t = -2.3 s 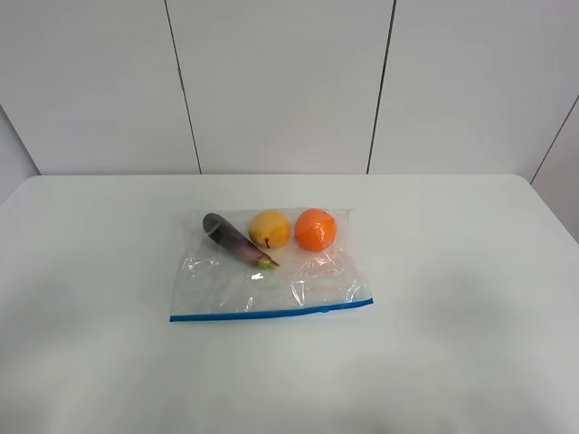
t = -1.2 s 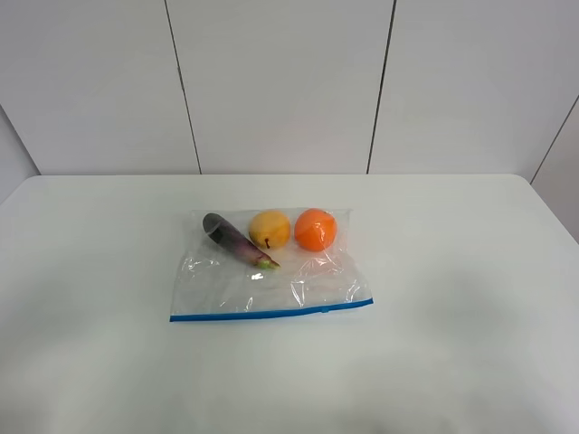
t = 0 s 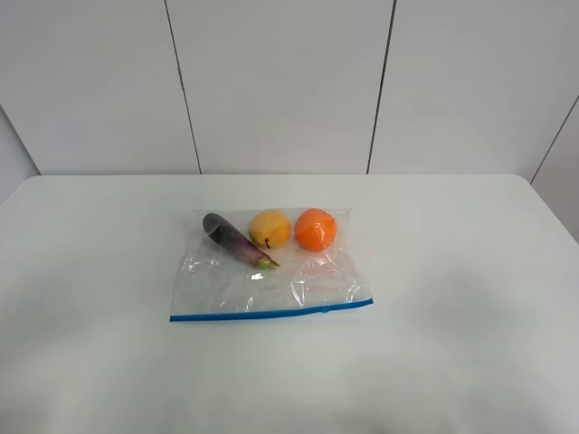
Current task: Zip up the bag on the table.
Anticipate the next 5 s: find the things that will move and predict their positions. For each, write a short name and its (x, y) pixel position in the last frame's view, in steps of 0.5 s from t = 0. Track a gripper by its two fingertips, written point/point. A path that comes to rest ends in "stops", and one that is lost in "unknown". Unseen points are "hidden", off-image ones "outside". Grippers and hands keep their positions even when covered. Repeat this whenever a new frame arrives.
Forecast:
right gripper: outside outside outside outside outside (509, 253)/(512, 262) (490, 248)/(493, 257) (452, 270)/(481, 279) (416, 278)/(451, 291) (382, 280)/(415, 297) (357, 284)/(388, 306)

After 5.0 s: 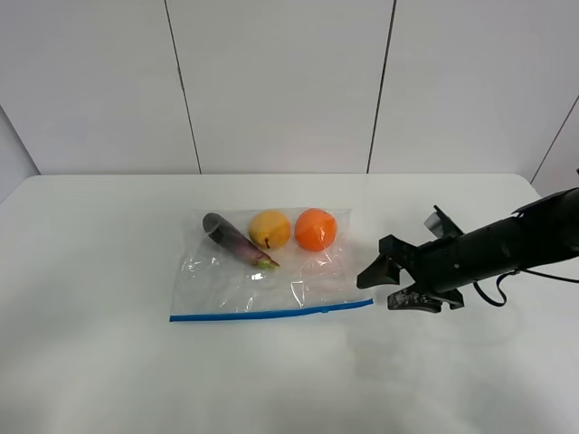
clear zip bag of produce with blue zipper: (270, 266) (270, 266) (270, 266) (270, 266) (270, 266) (268, 264) (264, 254) (268, 234) (269, 228) stops
right gripper: (357, 284)/(388, 306) (356, 282)/(386, 304) (353, 291)/(380, 314) (352, 300)/(366, 314) (355, 304)/(357, 310) (352, 303)/(353, 308) (349, 286)/(349, 291) (348, 255)/(348, 261) (346, 250)/(346, 255) stops

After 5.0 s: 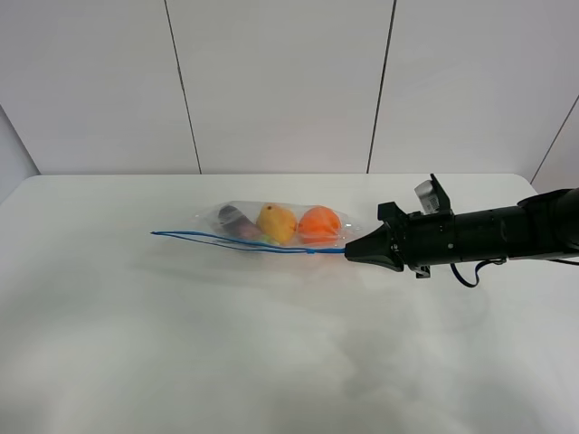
left gripper: outside outside (32, 184)/(5, 172) (66, 194)/(39, 177) (123, 212)/(96, 186) (180, 230)/(153, 195) (223, 252)/(200, 219) (278, 283)/(257, 246) (322, 282)/(304, 248) (329, 286)/(314, 250) (326, 277)/(317, 257)
right gripper: (345, 250)/(345, 255) (344, 249)/(344, 255) (344, 251)/(344, 257) (344, 253)/(344, 258) (344, 253)/(344, 259) (344, 254)/(344, 259) (344, 255)/(344, 260) (344, 259)/(344, 264) stops

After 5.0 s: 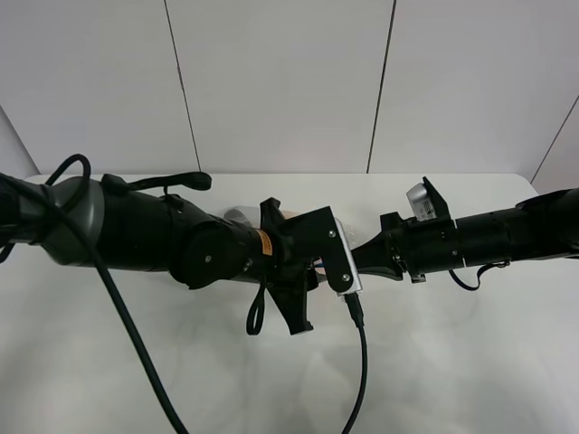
left gripper: (326, 277)/(318, 258) (307, 262)/(304, 257) (311, 263)/(308, 258) (315, 265)/(312, 259) (318, 266)/(316, 259) (309, 259)/(307, 255) (285, 253)/(283, 250) (255, 238)/(254, 234) (229, 230)/(227, 226) (209, 224)/(207, 221) (197, 222)/(196, 218)

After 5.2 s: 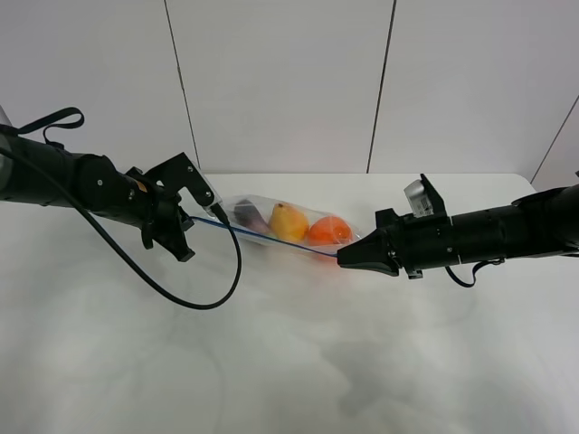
left gripper: (193, 221)/(191, 217) (185, 219)/(184, 215) (184, 219)/(182, 215) (188, 222)/(184, 217) (180, 224)/(177, 219) (163, 225)/(161, 221) (122, 242)/(110, 234) (86, 235)/(58, 225) (67, 212)/(25, 203) outside outside
right gripper: (337, 255)/(337, 260) (340, 260)/(340, 266) (342, 263)/(342, 268) stops

